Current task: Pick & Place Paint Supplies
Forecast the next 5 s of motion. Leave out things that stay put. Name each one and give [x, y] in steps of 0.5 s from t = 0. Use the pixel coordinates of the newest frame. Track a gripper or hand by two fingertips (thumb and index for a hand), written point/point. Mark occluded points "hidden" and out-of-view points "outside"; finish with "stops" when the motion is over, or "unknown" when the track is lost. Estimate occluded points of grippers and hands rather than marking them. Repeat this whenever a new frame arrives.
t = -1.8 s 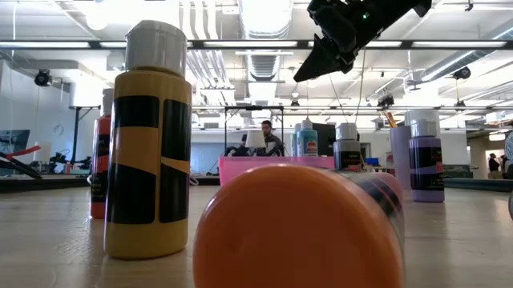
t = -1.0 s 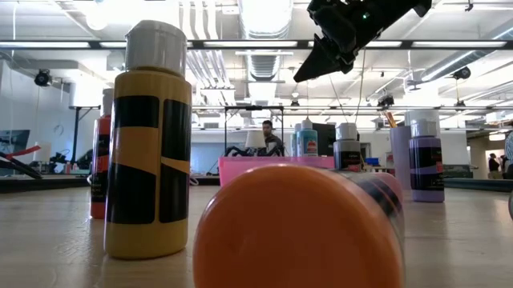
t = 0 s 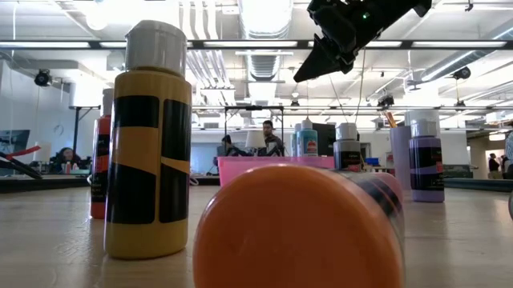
large dark paint bottle: hidden hidden hidden hidden [110, 15] [193, 19] [252, 34] [279, 31] [283, 28] [285, 45] [292, 77]
robot's left gripper: outside outside outside outside [130, 10]/outside [209, 13]/outside [263, 28]/[263, 14] [290, 13]/[291, 0] [287, 17]/[288, 5] [271, 34]/[273, 22] [232, 39]/[242, 33]
robot's right gripper: [295, 80]/[295, 80] [295, 80]/[295, 80] [293, 77]/[293, 77] [268, 11]/[268, 11] outside outside outside outside outside outside [278, 45]/[281, 49]

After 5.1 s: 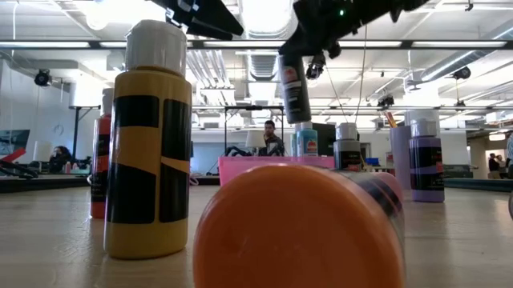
large dark paint bottle: [293, 82] [302, 104] [309, 110] [313, 117] [316, 123] [310, 146] stops
robot's left gripper: [232, 38]/[242, 32] [221, 34]/[232, 30] [218, 45]/[231, 44] [211, 58]/[226, 56] stops
robot's right gripper: [280, 52]/[284, 55] [294, 75]/[299, 77] [303, 83]/[308, 85] [307, 91]/[312, 93] [306, 97]/[312, 99] [300, 121]/[306, 123] [300, 126]/[306, 127] [303, 123]/[314, 124] [301, 82]/[314, 87] [308, 17]/[312, 21] [394, 57]/[396, 60]

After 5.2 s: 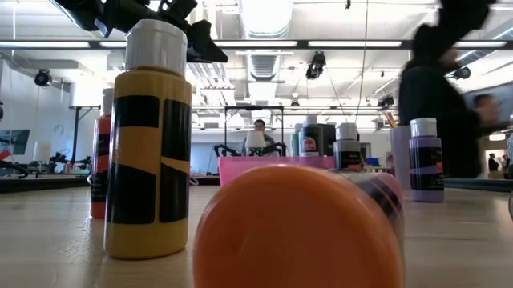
purple paint bottle: [426, 161] [426, 161] [426, 161] [426, 161] [425, 161] [425, 161] [424, 161] [424, 161] [423, 159] [421, 153] [418, 146]
robot's left gripper: [214, 60]/[228, 59] [214, 58]/[229, 57] [215, 65]/[230, 60] [215, 66]/[230, 62] [214, 68]/[229, 64] [214, 69]/[229, 66] [214, 70]/[228, 67] [214, 70]/[228, 67] [214, 70]/[228, 67] [223, 72]/[235, 64] [285, 94]/[290, 80]
robot's right gripper: [434, 57]/[435, 62] [492, 106]/[489, 113] [457, 142]/[454, 148] [435, 138]/[435, 146] [421, 139]/[422, 148] [414, 164]/[417, 168] [404, 170]/[409, 174] [399, 166]/[405, 169] [400, 166]/[404, 168] [397, 161]/[400, 163] [394, 152]/[396, 154]

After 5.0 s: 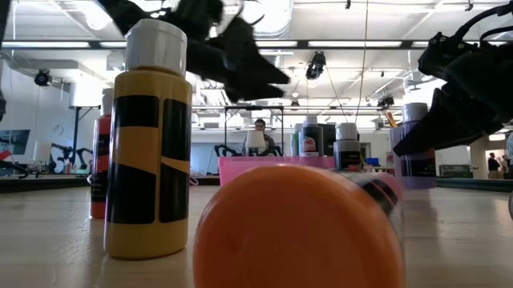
purple paint bottle: [418, 146] [418, 146] [412, 131] [401, 100] [400, 99] [399, 99] [398, 98] [383, 96] [364, 93] [345, 91] [320, 95]
small gray paint bottle: [347, 157] [347, 157] [347, 157] [347, 157] [347, 157] [347, 157] [347, 157] [344, 159] [340, 161] [337, 163] hidden
robot's left gripper: [285, 94]/[290, 80] [347, 88]/[347, 69] [387, 95]/[390, 75] [392, 91]/[396, 68] [407, 67]/[410, 40] [405, 70]/[410, 49] [405, 67]/[409, 54] [405, 67]/[408, 56] [402, 68]/[405, 58] [364, 73]/[367, 65] [325, 44]/[328, 39]
robot's right gripper: [394, 152]/[396, 154] [394, 152]/[396, 154] [392, 143]/[394, 146] [378, 106]/[378, 111] [377, 105]/[378, 110] [377, 105]/[378, 110] [377, 105]/[377, 110] [373, 97]/[373, 102] [372, 96]/[373, 102] [383, 84]/[384, 100] [393, 109]/[398, 122]

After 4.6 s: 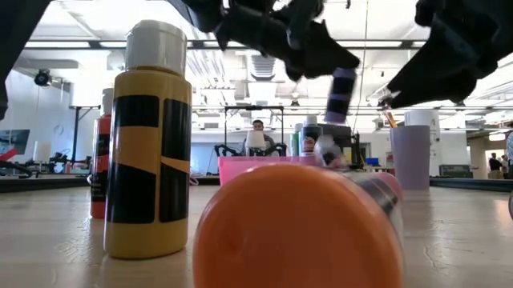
purple paint bottle: [341, 90] [315, 97] [290, 103] [277, 112] [276, 129] hidden hidden hidden hidden hidden hidden
human hand: outside outside outside outside outside outside outside [48, 30]/[164, 34] [79, 34]/[182, 36] [108, 39]/[195, 40] [122, 50]/[191, 45]
robot's left gripper: [351, 68]/[355, 62] [320, 52]/[324, 47] [291, 87]/[296, 83] [276, 95]/[281, 91] [275, 118]/[281, 116] [277, 135]/[283, 132] [278, 146]/[283, 144] [278, 149]/[284, 147] [280, 149]/[285, 146] stops
robot's right gripper: [388, 92]/[390, 107] [394, 111]/[398, 123] [400, 130]/[406, 140] [392, 125]/[401, 135] [392, 126]/[400, 134] [391, 126]/[399, 134] [386, 127]/[396, 134] stops

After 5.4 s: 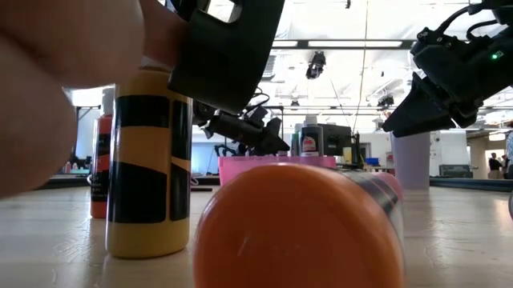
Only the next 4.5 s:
human hand: [127, 56]/[189, 46] [128, 39]/[191, 43] outside outside outside outside outside outside outside outside
robot's left gripper: [282, 150]/[288, 148] [282, 152]/[288, 150] [281, 152]/[290, 148] [280, 117]/[288, 111] [243, 72]/[246, 64] [161, 68]/[160, 64] [123, 124]/[115, 127] [128, 156]/[121, 161] [128, 164]/[123, 167] [126, 178]/[120, 182]
robot's right gripper: [383, 129]/[393, 135] [384, 131]/[393, 137] [384, 131]/[395, 138] [384, 131]/[393, 138] [383, 129]/[392, 136] [378, 123]/[389, 131] [375, 118]/[385, 126] [372, 113]/[381, 121] stops

